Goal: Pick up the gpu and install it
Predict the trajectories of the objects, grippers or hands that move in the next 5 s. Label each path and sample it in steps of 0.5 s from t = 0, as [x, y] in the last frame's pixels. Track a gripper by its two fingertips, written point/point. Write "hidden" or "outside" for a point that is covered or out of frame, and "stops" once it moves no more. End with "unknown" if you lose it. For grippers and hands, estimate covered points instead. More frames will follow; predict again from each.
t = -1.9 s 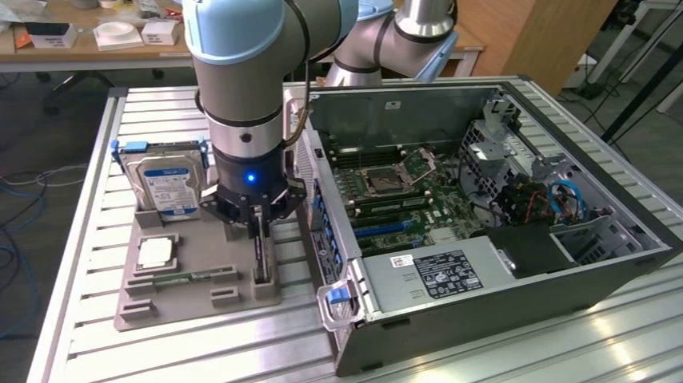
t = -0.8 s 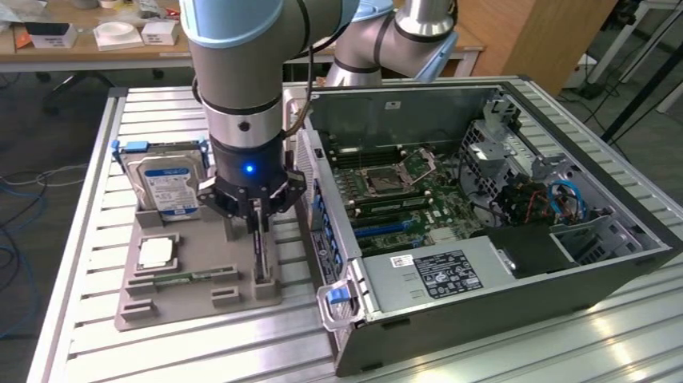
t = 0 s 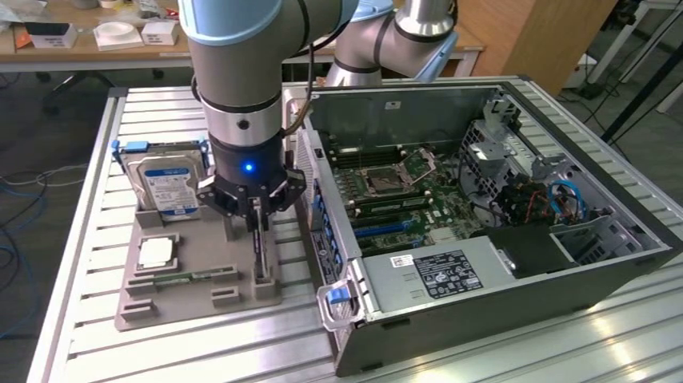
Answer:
graphics card: [259, 237] [259, 237] [259, 235] [258, 231] [257, 227] [257, 226] [257, 226] [257, 226] [257, 224] stops
gripper: [264, 229]/[253, 230] [264, 229]/[253, 230] [264, 227]/[252, 229] [264, 224]/[252, 225] [263, 219]/[251, 220] [263, 217]/[251, 219] [263, 217]/[251, 219] [263, 217]/[251, 219] [263, 217]/[251, 218] [263, 215]/[251, 216] [263, 211]/[251, 212]

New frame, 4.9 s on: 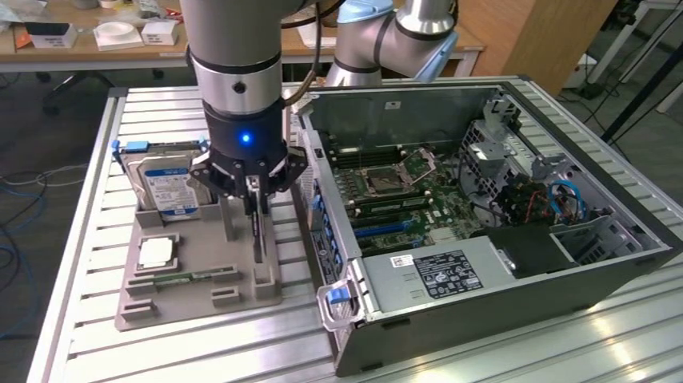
graphics card: [257, 220] [256, 216] [256, 212] [255, 204] [255, 198] [255, 193] [254, 187] [254, 180] [253, 173] [253, 168] [253, 162]
gripper: [263, 212]/[251, 213] [263, 208]/[250, 209] [263, 203]/[250, 205] [262, 195]/[249, 197] [262, 190]/[249, 192] [261, 185]/[248, 186] [261, 180]/[248, 181] [261, 174]/[247, 175] [260, 168]/[246, 169] [260, 163]/[246, 164] [260, 159]/[245, 160]

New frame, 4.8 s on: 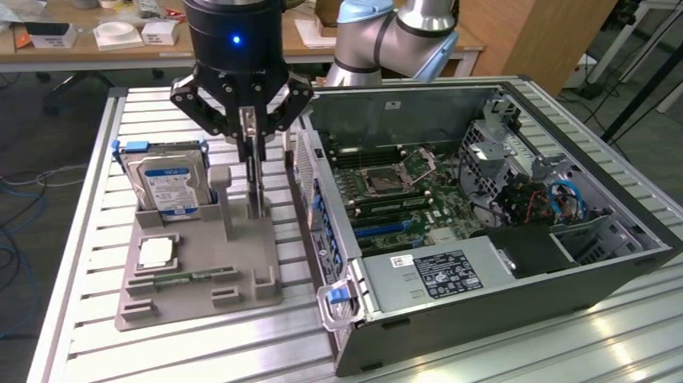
graphics card: [253, 165] [252, 159] [252, 153] [251, 146] [251, 140] [250, 133] [250, 125] [250, 118] [252, 118] stops
gripper: [260, 161]/[246, 162] [260, 157]/[245, 158] [259, 151]/[244, 152] [259, 144]/[244, 145] [258, 136]/[243, 137] [258, 128]/[242, 129] [257, 121]/[241, 122] [257, 115]/[241, 116] stops

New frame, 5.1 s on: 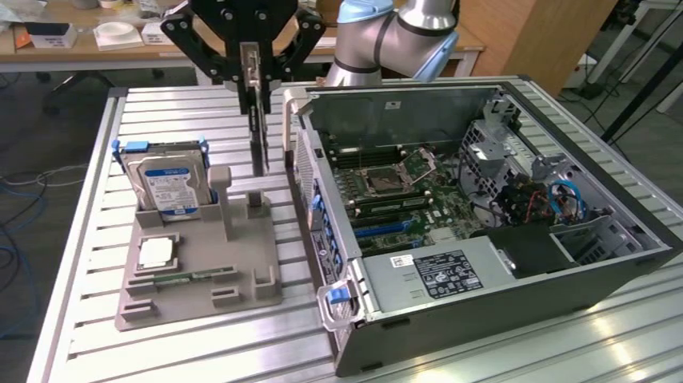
graphics card: [256, 117] [270, 116] [287, 115] [303, 115] [316, 114] [328, 114] [342, 114] [356, 114] [368, 114] [380, 113] [393, 113]
gripper: [263, 114]/[247, 115] [275, 114]/[259, 114] [290, 113]/[274, 113] [305, 112]/[290, 113] [318, 111]/[303, 112] [329, 111]/[315, 111] [342, 110]/[328, 111] [355, 109]/[341, 110] [368, 109]/[355, 109] [381, 108]/[368, 108] [395, 107]/[381, 108]

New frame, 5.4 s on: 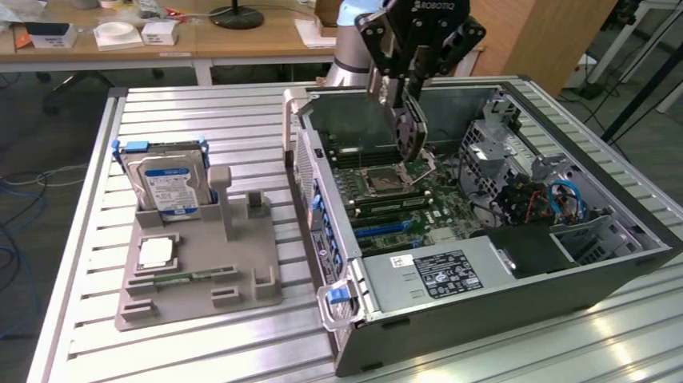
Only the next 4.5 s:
graphics card: [402, 113] [415, 113] [428, 113] [441, 113] [449, 113] [458, 113] [467, 113] stops
gripper: [405, 106]/[392, 107] [418, 106]/[406, 106] [431, 105]/[419, 105] [444, 104]/[432, 105] [456, 104]/[444, 104] [467, 103]/[455, 103] [474, 102]/[463, 103] stops

